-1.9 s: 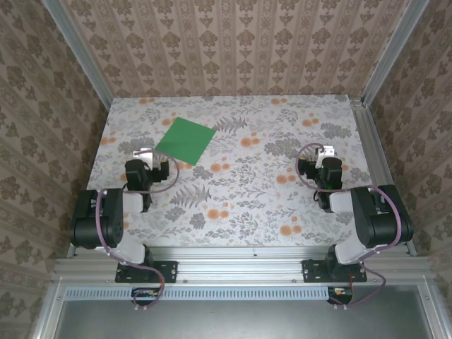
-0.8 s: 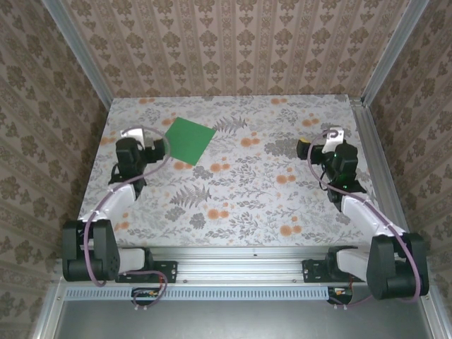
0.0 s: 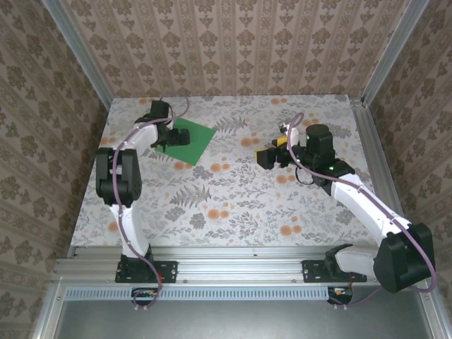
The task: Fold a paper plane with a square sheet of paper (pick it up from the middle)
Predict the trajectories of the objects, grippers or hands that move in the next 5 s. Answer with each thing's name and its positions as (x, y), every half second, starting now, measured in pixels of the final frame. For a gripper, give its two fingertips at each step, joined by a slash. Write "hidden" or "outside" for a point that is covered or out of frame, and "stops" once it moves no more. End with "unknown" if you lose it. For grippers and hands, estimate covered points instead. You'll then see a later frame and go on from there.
green square paper sheet: (186, 141) (189, 142) (194, 145) (211, 162) (223, 173) stops
robot's left gripper: (162, 143)/(184, 141) (168, 147)/(189, 146) (176, 152)/(198, 152) (192, 172)/(215, 169) (214, 192)/(236, 183) (198, 170)/(222, 164) (178, 174)/(200, 170) (177, 187)/(198, 183) (174, 191)/(195, 187) (174, 194)/(195, 190) (176, 195)/(196, 190)
robot's right gripper: (255, 153)/(272, 143) (246, 153)/(263, 143) (245, 154)/(262, 145) (248, 164)/(266, 156) (258, 171)/(276, 163) (250, 177)/(268, 176) (224, 175)/(248, 177) (218, 175)/(243, 177) (213, 174)/(237, 176) (214, 176)/(235, 178) (217, 175)/(235, 177)

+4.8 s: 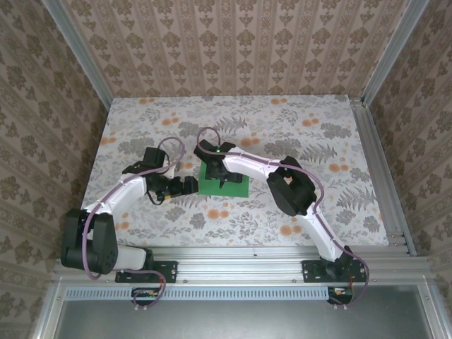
green square paper sheet: (225, 174) (224, 174) (224, 173) (223, 172) (215, 166) (221, 176) (226, 184) (228, 184) stops
robot's left gripper: (175, 195)/(195, 190) (176, 196)/(197, 191) (177, 196)/(197, 191) (175, 196)/(195, 190) (165, 179)/(184, 171) (187, 178)/(203, 170) (205, 183)/(217, 178) (218, 193)/(223, 191) (220, 193)/(225, 192) stops
robot's right gripper: (216, 176)/(236, 178) (218, 175)/(233, 176) (219, 173)/(228, 174) (224, 172)/(227, 172) (212, 161)/(215, 162) (227, 182)/(231, 183) (233, 186)/(237, 188) (233, 186)/(238, 189) (234, 186)/(242, 190) (234, 178)/(245, 181) (239, 182)/(245, 182)

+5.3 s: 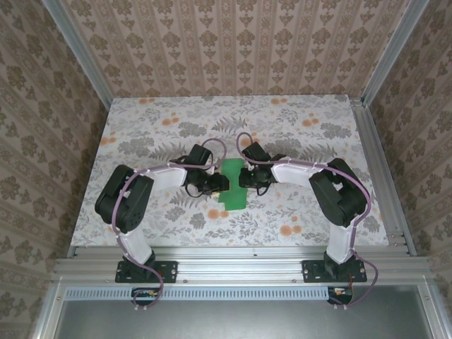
robot's left gripper: (222, 191)/(228, 189) (216, 183)/(223, 181) (220, 190)/(225, 189) (223, 200)/(226, 199) (226, 202)/(230, 201) (228, 201)/(231, 201) (229, 201)/(232, 200) (229, 200)/(233, 200) (224, 189)/(230, 188) (223, 188)/(229, 187) (222, 193)/(227, 192)
robot's right gripper: (242, 184)/(247, 184) (243, 185)/(247, 186) (243, 186)/(246, 187) (242, 186)/(246, 187) (241, 187)/(246, 188) (241, 188)/(248, 189) (242, 197)/(252, 199) (244, 202)/(250, 203) stops

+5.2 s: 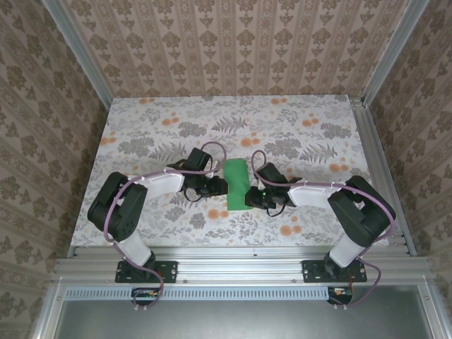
robot's left gripper: (221, 193)/(226, 192) (222, 193)/(227, 193) (228, 195)/(232, 195) (232, 201)/(236, 200) (231, 205)/(235, 205) stops

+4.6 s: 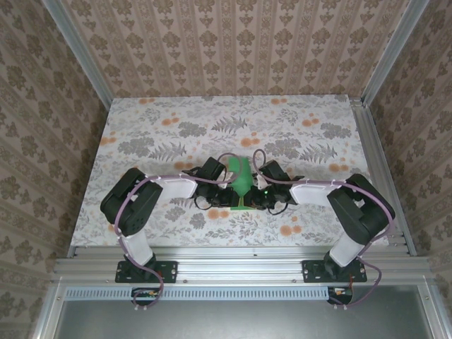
robot's left gripper: (234, 206)/(238, 206) (234, 206)/(237, 206) (234, 206)/(237, 207) (233, 206)/(237, 207) (233, 206)/(237, 207) (218, 188)/(223, 187) (231, 183)/(235, 182) (234, 190)/(238, 190) stops
robot's right gripper: (243, 205)/(245, 206) (251, 206)/(254, 207) (246, 190)/(249, 191) (246, 189)/(249, 190) (246, 188)/(249, 189) (246, 189)/(249, 190) (246, 189)/(248, 190) (246, 190)/(248, 191) (247, 189)/(250, 190) (251, 185)/(253, 186) (250, 184)/(253, 185)

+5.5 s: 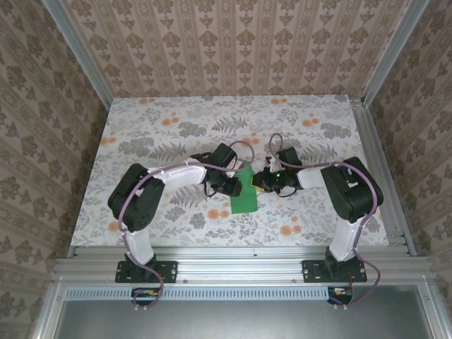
robot's left gripper: (233, 192)/(238, 193) (243, 198)/(247, 200) (243, 215)/(247, 216) (243, 214)/(247, 216) (243, 214)/(247, 216) (242, 214)/(246, 216) (241, 215)/(245, 216) (237, 215)/(240, 217) stops
robot's right gripper: (250, 185)/(252, 186) (250, 189)/(252, 191) (250, 190)/(252, 192) (248, 192)/(250, 193) (250, 205)/(252, 206) (251, 211)/(253, 212) (253, 214)/(255, 215) (247, 194)/(249, 196) (244, 192)/(246, 193) (245, 187)/(247, 189) (245, 180)/(246, 181)

